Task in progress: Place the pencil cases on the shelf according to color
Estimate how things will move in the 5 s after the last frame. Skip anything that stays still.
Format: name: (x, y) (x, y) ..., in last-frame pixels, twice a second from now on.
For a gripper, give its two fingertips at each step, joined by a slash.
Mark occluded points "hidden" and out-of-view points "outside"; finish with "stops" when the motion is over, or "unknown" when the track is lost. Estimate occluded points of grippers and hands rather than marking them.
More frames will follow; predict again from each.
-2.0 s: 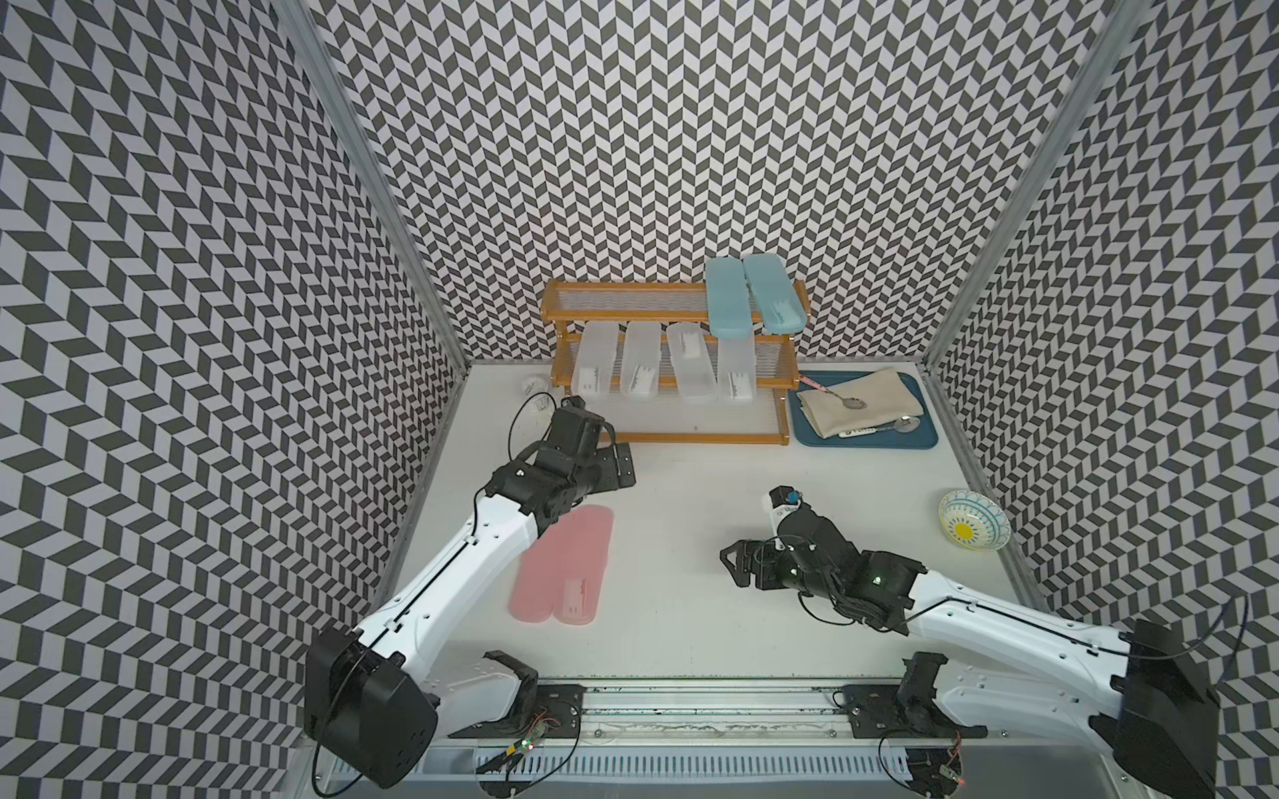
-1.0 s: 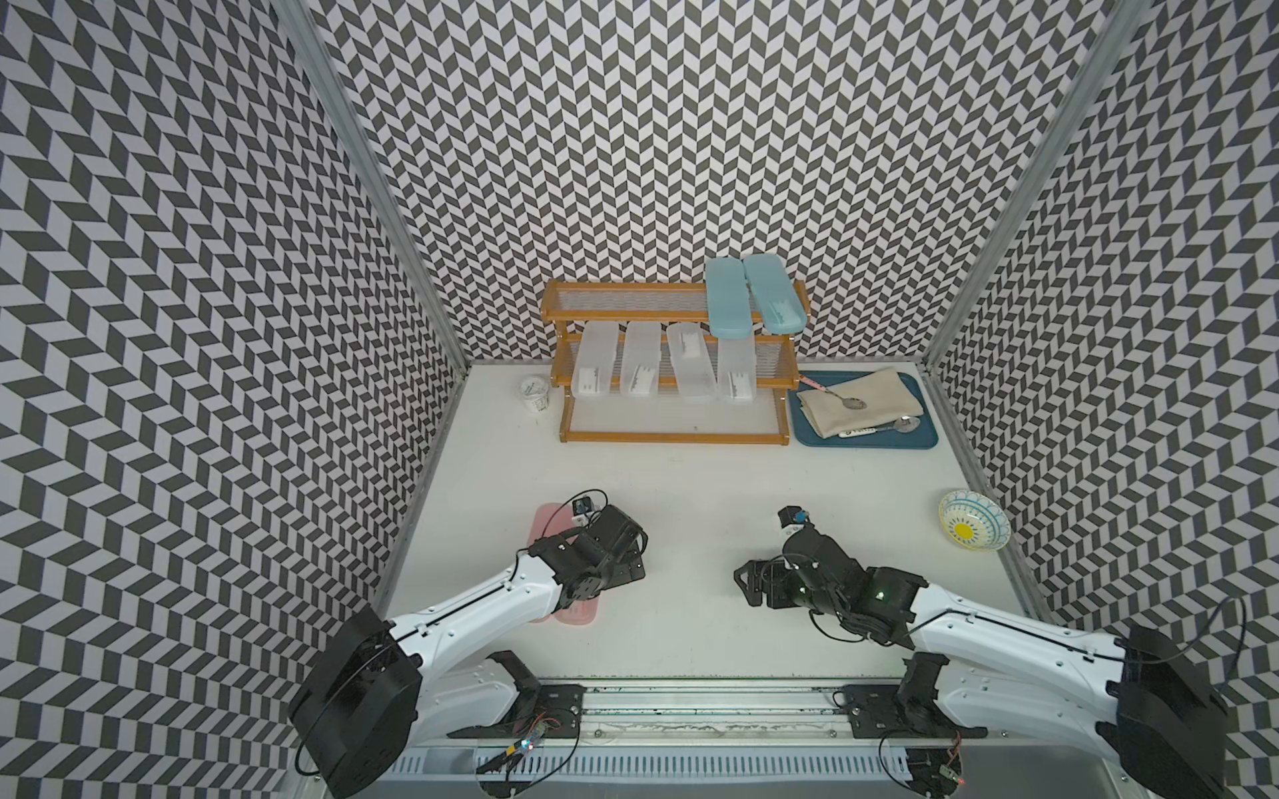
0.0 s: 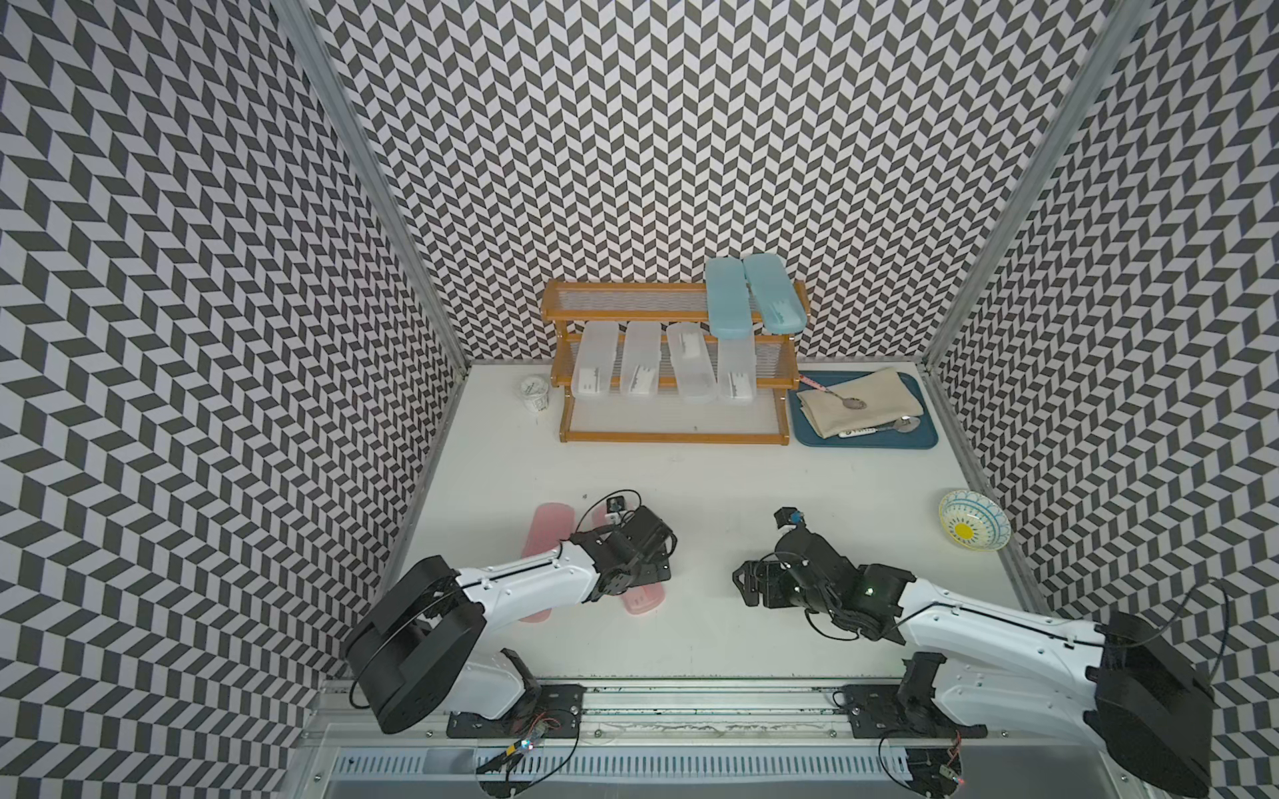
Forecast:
pink pencil case: (627, 559) (665, 535) (665, 535) (666, 535) (671, 532) (696, 528) (697, 527) (697, 527) (707, 524) stops
pink pencil case: (542, 561) (542, 561) (542, 561) (544, 561) (547, 559) (570, 565) (579, 569) stops
robot's left gripper: (610, 570)/(660, 561) (656, 552)/(707, 546) (555, 542)/(602, 520) (523, 541)/(563, 509) (532, 538)/(571, 508) (562, 534)/(603, 511) (569, 543)/(609, 518) (567, 545)/(608, 520) (570, 537)/(611, 512) stops
robot's right gripper: (733, 577)/(776, 574) (738, 569)/(782, 563) (688, 543)/(730, 521) (649, 544)/(687, 514) (653, 542)/(693, 518) (705, 556)/(749, 539) (721, 569)/(765, 552) (714, 562)/(754, 544) (734, 563)/(766, 554) (733, 561)/(778, 545) (701, 543)/(739, 516)

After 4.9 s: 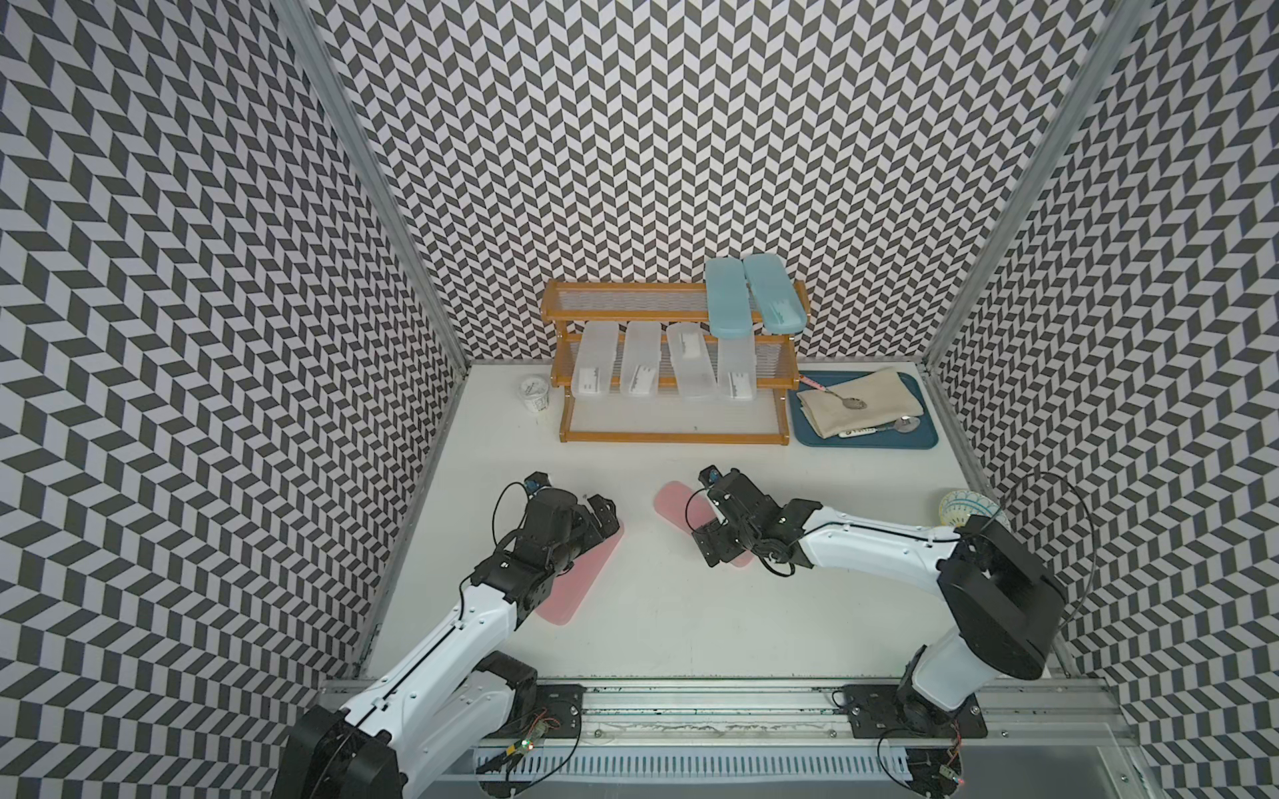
pink pencil case: (707, 523) (707, 523) (730, 528) (754, 535) (752, 538) (756, 532) (760, 492) (735, 443) (731, 421) stops
robot's left gripper: (572, 530)/(612, 505) (572, 529)/(612, 504) (569, 527)/(609, 501) (570, 529)/(610, 504) (570, 530)/(610, 505) (569, 531)/(609, 505) (571, 524)/(611, 499) (583, 520)/(624, 498) (576, 525)/(617, 503) (565, 549)/(606, 524) (562, 557)/(603, 530)
robot's right gripper: (698, 538)/(737, 512) (706, 546)/(743, 518) (720, 542)/(754, 525) (745, 566)/(789, 556) (744, 579)/(788, 569) (755, 582)/(793, 577) (751, 532)/(789, 530) (727, 485)/(763, 483) (723, 463)/(757, 461) (718, 448)/(754, 447) (721, 458)/(765, 461)

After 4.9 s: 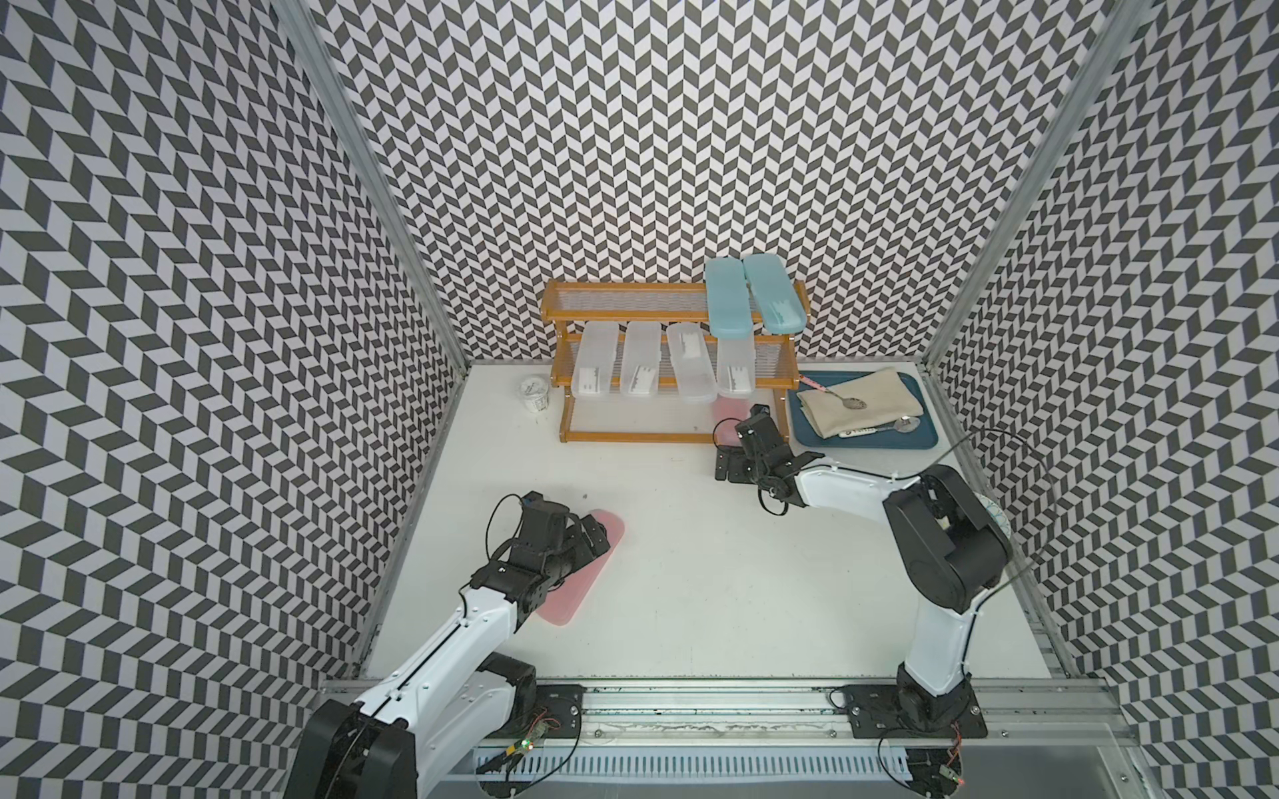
pink pencil case: (580, 567) (582, 567) (586, 567) (611, 564) (671, 552) (671, 551) (671, 551) (672, 551) (680, 550) (706, 513) (678, 473)
robot's left gripper: (562, 556)/(603, 530) (562, 567)/(603, 540) (536, 562)/(578, 531) (583, 579)/(627, 556) (644, 552)/(691, 534) (571, 552)/(614, 523) (562, 549)/(605, 522) (555, 548)/(598, 520) (551, 536)/(594, 508) (543, 519)/(588, 491) (539, 505)/(585, 477)
robot's right gripper: (719, 457)/(763, 459) (727, 495)/(771, 497) (730, 546)/(773, 542) (724, 553)/(767, 548) (724, 549)/(766, 541) (686, 595)/(723, 565) (686, 603)/(726, 572) (683, 601)/(719, 576) (693, 597)/(726, 579) (712, 562)/(748, 552) (679, 522)/(715, 516)

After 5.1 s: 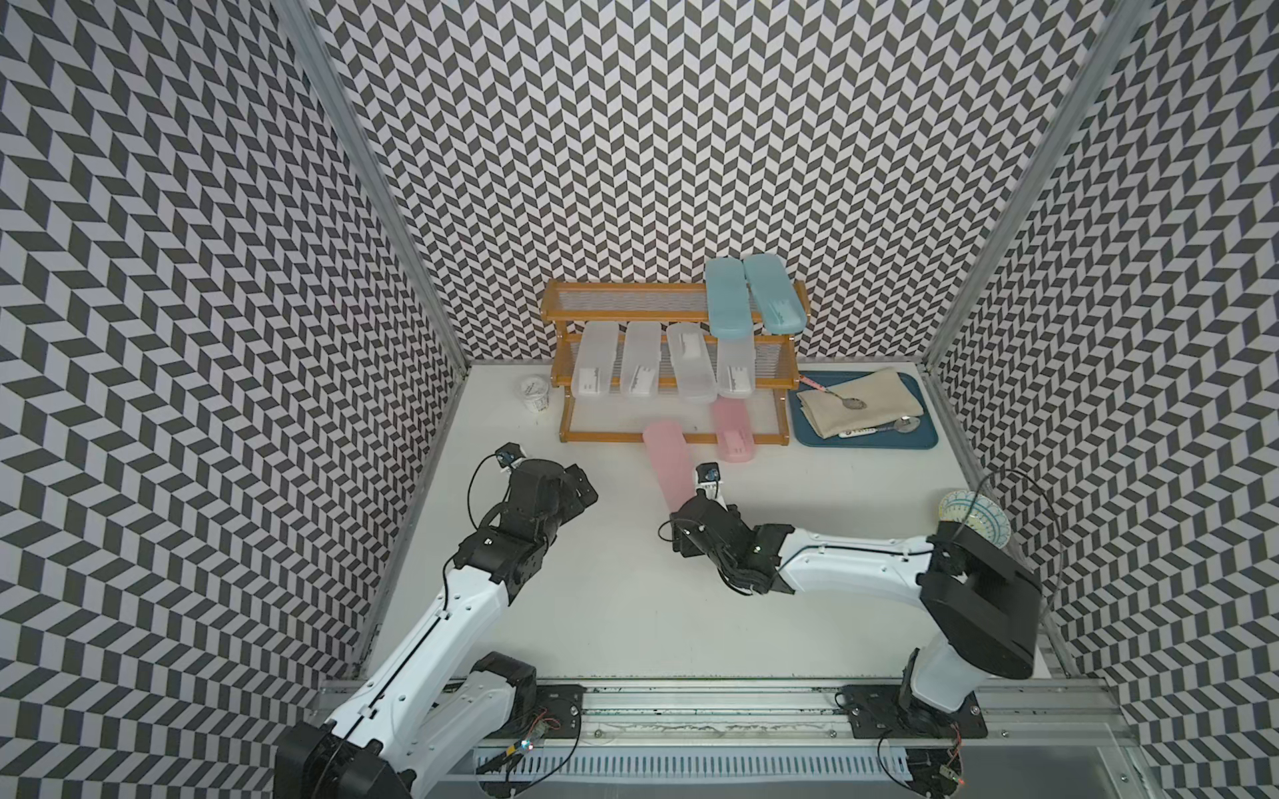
pink pencil case: (674, 467) (661, 437) (651, 419) (649, 421) (649, 425) (642, 418) stops
robot's left gripper: (537, 501)/(581, 473) (528, 496)/(570, 468) (535, 496)/(576, 469) (540, 500)/(580, 473) (547, 503)/(585, 475) (552, 513)/(589, 485) (546, 507)/(584, 479) (528, 463)/(573, 446) (493, 469)/(545, 454) (493, 476)/(544, 462) (510, 461)/(561, 457)
robot's right gripper: (673, 515)/(709, 509) (648, 472)/(681, 473) (639, 451)/(671, 455) (637, 455)/(677, 462) (654, 462)/(678, 465) (629, 453)/(651, 455) (643, 484)/(681, 486) (739, 439)/(786, 445) (853, 429)/(907, 443) (860, 455)/(913, 468) (850, 455)/(903, 461)

